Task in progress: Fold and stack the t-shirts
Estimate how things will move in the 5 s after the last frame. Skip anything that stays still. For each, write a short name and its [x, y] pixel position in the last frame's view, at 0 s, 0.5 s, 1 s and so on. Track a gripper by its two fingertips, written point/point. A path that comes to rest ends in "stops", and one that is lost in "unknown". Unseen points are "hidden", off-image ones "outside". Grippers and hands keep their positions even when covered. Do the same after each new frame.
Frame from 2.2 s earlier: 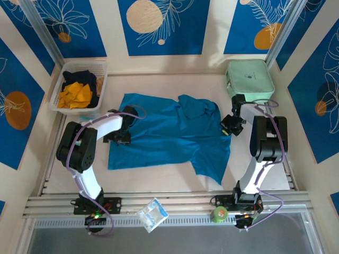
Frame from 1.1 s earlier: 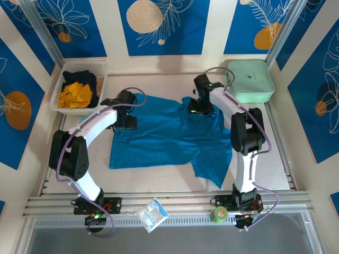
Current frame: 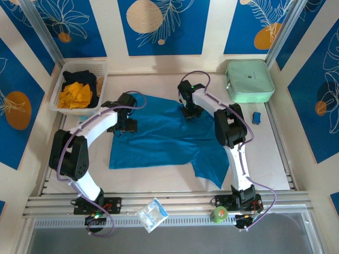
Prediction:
blue t-shirt: [174, 135] [174, 135] [177, 127] [179, 124] [179, 124] [179, 124] [179, 125] stops
robot's left gripper: [115, 129]/[131, 130] [115, 130]/[132, 131] [115, 131]/[132, 132] [121, 127]/[137, 128] [138, 95]/[150, 95] [133, 106]/[144, 105] [132, 107]/[143, 106] [129, 109]/[140, 108] [130, 103]/[144, 101] [133, 103]/[147, 102] [133, 109]/[147, 108]
robot's right gripper: [191, 118]/[195, 116] [193, 117]/[193, 117] [216, 56]/[218, 55] [215, 74]/[224, 73] [235, 118]/[235, 118] [231, 127]/[231, 127] [231, 125]/[231, 126] [239, 146]/[239, 146] [227, 110]/[229, 111] [218, 112]/[226, 113] [220, 112]/[224, 112]

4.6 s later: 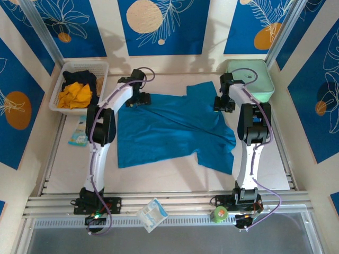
blue t-shirt: [177, 127] [177, 127] [177, 128] [176, 129] [176, 129] [176, 129] [176, 127] [175, 127] [168, 132] stops
robot's left gripper: [133, 105]/[147, 104] [133, 108]/[146, 107] [134, 107]/[144, 107] [134, 108]/[144, 107] [136, 105]/[151, 105] [144, 109]/[161, 112] [149, 144]/[164, 148] [144, 147]/[160, 150] [136, 154]/[152, 156] [170, 99]/[187, 104] [181, 106]/[192, 108]
robot's right gripper: [218, 111]/[226, 112] [221, 112]/[222, 112] [232, 118]/[232, 118] [231, 111]/[238, 113] [217, 95]/[217, 95] [213, 105]/[213, 105] [212, 102]/[213, 102] [216, 92]/[216, 92] [207, 91]/[207, 91] [224, 119]/[224, 119] [217, 149]/[217, 149]

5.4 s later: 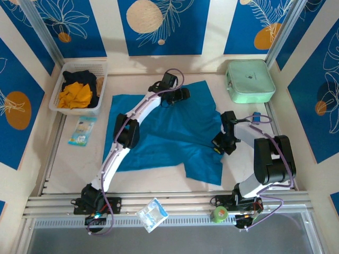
blue t-shirt: [166, 132] [168, 132] [169, 132] [169, 132] [171, 131] [175, 128] [177, 124] [177, 124] [177, 124] [177, 125] [177, 131]
robot's left gripper: [177, 100]/[187, 97] [179, 97]/[189, 92] [179, 96]/[192, 91] [165, 104]/[180, 102] [151, 127]/[167, 126] [138, 134]/[155, 134] [134, 134]/[151, 134] [132, 126]/[150, 126] [124, 144]/[139, 143] [122, 145]/[137, 143] [119, 151]/[134, 148]
robot's right gripper: [219, 151]/[219, 151] [224, 158]/[224, 158] [222, 121]/[231, 127] [215, 101]/[220, 103] [215, 100]/[215, 100] [222, 92]/[222, 92] [215, 88]/[223, 86] [222, 103]/[231, 104] [216, 147]/[216, 147] [219, 159]/[219, 159] [221, 163]/[221, 163]

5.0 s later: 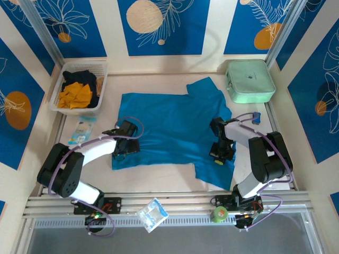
blue t-shirt: [177, 131] [177, 132] [179, 129] [179, 120] [179, 119] [179, 119] [179, 122] [179, 132] [179, 134] stops
robot's left gripper: [119, 151]/[134, 148] [119, 150]/[134, 147] [124, 147]/[137, 146] [122, 135]/[134, 134] [122, 118]/[136, 117] [123, 103]/[135, 101] [124, 107]/[135, 105] [121, 121]/[132, 119] [117, 115]/[132, 112] [117, 110]/[127, 109] [116, 108]/[126, 107]
robot's right gripper: [221, 163]/[221, 163] [219, 160]/[220, 160] [220, 155]/[220, 155] [220, 139]/[220, 139] [213, 116]/[215, 117] [208, 97]/[208, 97] [211, 103]/[211, 103] [217, 120]/[217, 120] [218, 117]/[218, 117] [220, 115]/[220, 115] [221, 121]/[221, 121]

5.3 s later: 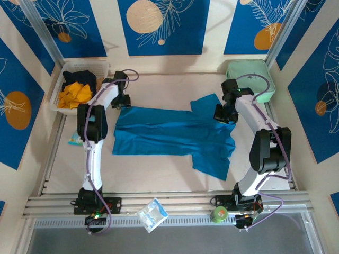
robot's right gripper: [222, 121]/[222, 121] [222, 123]/[222, 123] [225, 115]/[227, 115] [218, 102]/[226, 102] [222, 110]/[222, 110] [215, 118]/[215, 118] [208, 122]/[217, 123] [224, 110]/[230, 112] [225, 112]/[232, 114] [224, 113]/[227, 114] [224, 111]/[224, 111]

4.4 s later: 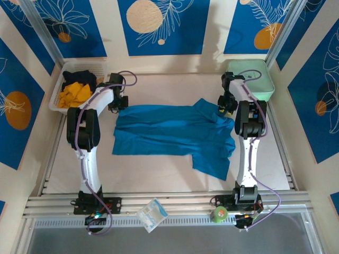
blue t-shirt: [179, 134] [179, 134] [178, 128] [176, 120] [174, 127] [173, 133] [164, 120] [165, 120] [167, 120] [169, 120] [169, 123]
robot's left gripper: [122, 108]/[122, 108] [122, 108]/[122, 108] [121, 94]/[121, 94] [106, 72]/[106, 72] [74, 68]/[74, 68] [38, 75]/[38, 75] [68, 52]/[69, 52] [117, 71]/[117, 71] [123, 72]/[123, 72] [121, 78]/[121, 78] [115, 78]/[115, 78]
robot's right gripper: [224, 113]/[229, 114] [225, 113]/[225, 113] [227, 83]/[227, 83] [244, 67]/[244, 67] [300, 68]/[300, 68] [305, 75]/[305, 75] [266, 32]/[266, 32] [217, 52]/[217, 52] [210, 63]/[210, 63] [211, 63]/[211, 63] [213, 76]/[213, 76]

